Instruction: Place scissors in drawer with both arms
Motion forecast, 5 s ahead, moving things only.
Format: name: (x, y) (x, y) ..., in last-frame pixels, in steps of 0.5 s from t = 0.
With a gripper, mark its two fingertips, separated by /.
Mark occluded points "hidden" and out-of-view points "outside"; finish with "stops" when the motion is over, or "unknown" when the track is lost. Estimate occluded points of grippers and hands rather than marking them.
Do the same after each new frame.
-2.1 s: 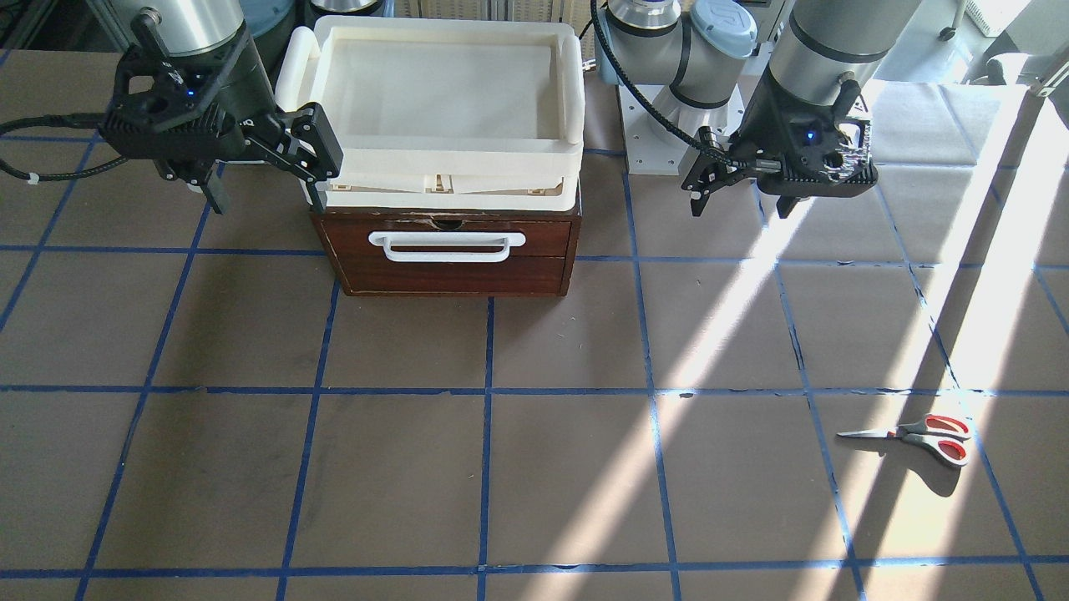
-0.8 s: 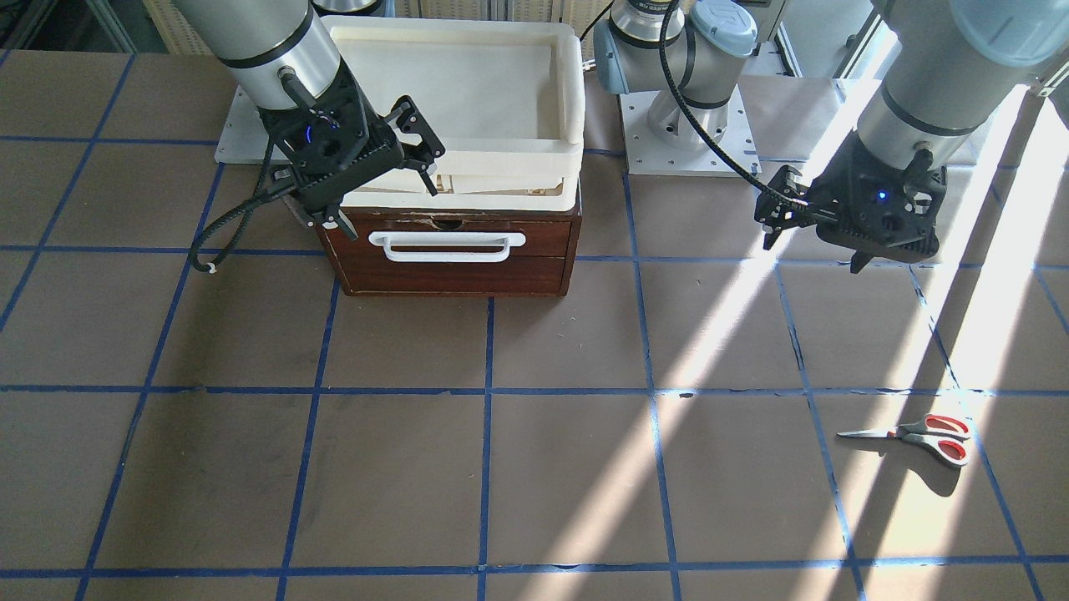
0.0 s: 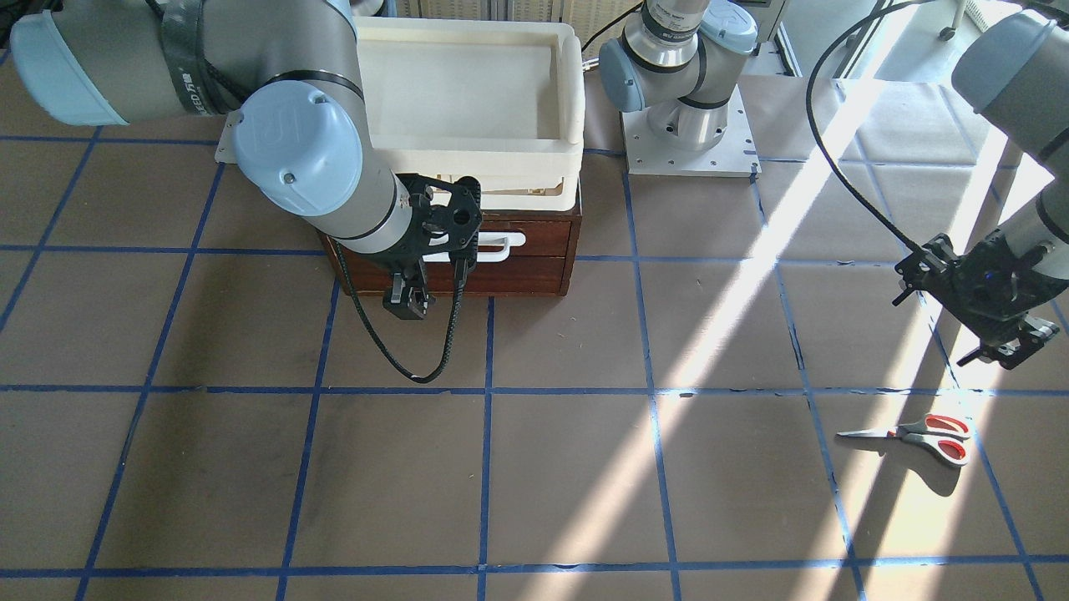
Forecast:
wooden drawer with white handle: (448, 212) (448, 212) (448, 212) (448, 212) (448, 212) (448, 212) (448, 217) (448, 232) (448, 252) (449, 271) (449, 287)
robot's left gripper: (958, 360)/(897, 306) (970, 414)/(929, 353) (948, 442)/(927, 381) (935, 449)/(918, 391) (922, 453)/(906, 396) (914, 455)/(900, 402) (909, 452)/(899, 409) (907, 445)/(903, 422) (917, 449)/(913, 428) (925, 448)/(921, 427) (902, 437)/(899, 415)
robot's right gripper: (435, 230)/(430, 294) (441, 242)/(450, 302) (441, 243)/(450, 302) (446, 242)/(454, 301) (448, 245)/(453, 300) (447, 250)/(450, 295) (448, 257)/(450, 295) (454, 282)/(457, 321) (457, 314)/(460, 355) (455, 342)/(458, 382) (455, 366)/(459, 406)

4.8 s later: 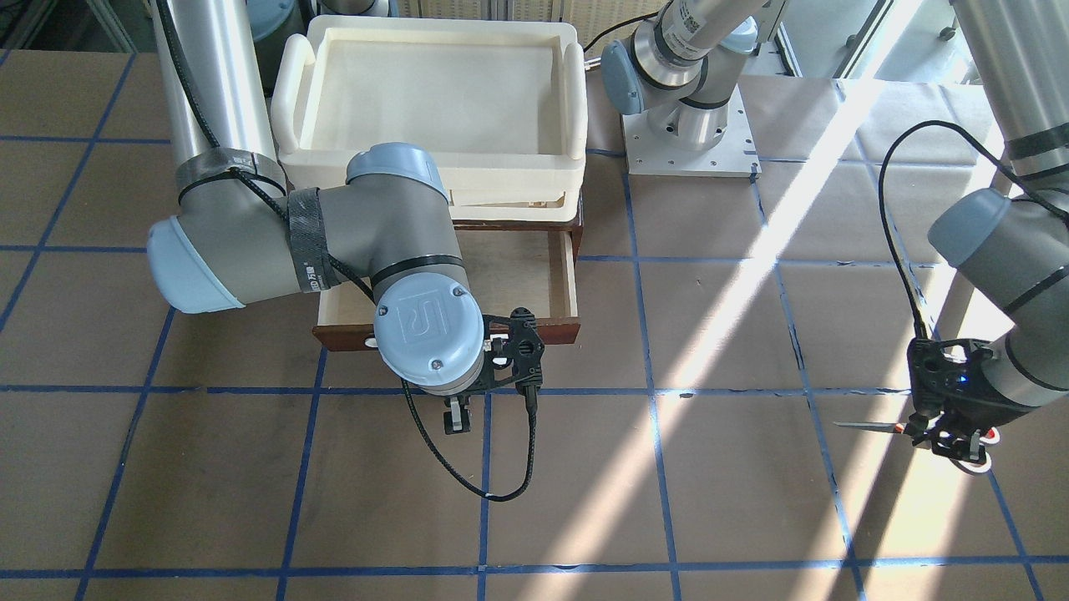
red-handled scissors: (922, 434) (901, 410) (856, 388) (808, 367) (724, 338) (621, 305) (528, 276) (514, 283) (499, 291) (490, 297) (490, 303)
robot's left gripper: (916, 444)/(913, 423) (894, 424)/(891, 402) (870, 404)/(865, 381) (821, 384)/(815, 360) (706, 339)/(699, 316) (587, 299)/(582, 277) (524, 286)/(521, 264) (498, 289)/(496, 268) (489, 295)/(487, 274) (485, 303)/(483, 281) (489, 309)/(479, 253)
robot's right gripper: (455, 355)/(458, 395) (457, 375)/(460, 416) (457, 373)/(460, 429) (431, 373)/(427, 450) (345, 299)/(298, 372) (311, 189)/(230, 236) (317, 149)/(225, 168) (302, 152)/(209, 160) stops

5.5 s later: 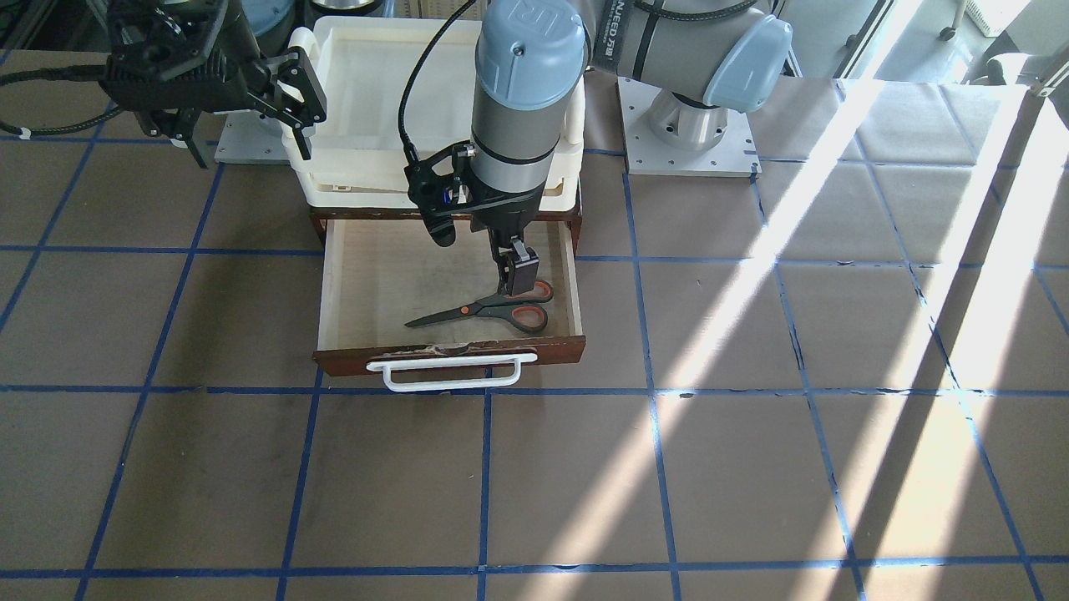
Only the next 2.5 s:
robot's left gripper: (503, 290)/(478, 232) (552, 269)/(494, 222) (696, 274)/(614, 250) (806, 269)/(724, 259) (815, 243)/(735, 240) (821, 233)/(740, 232)

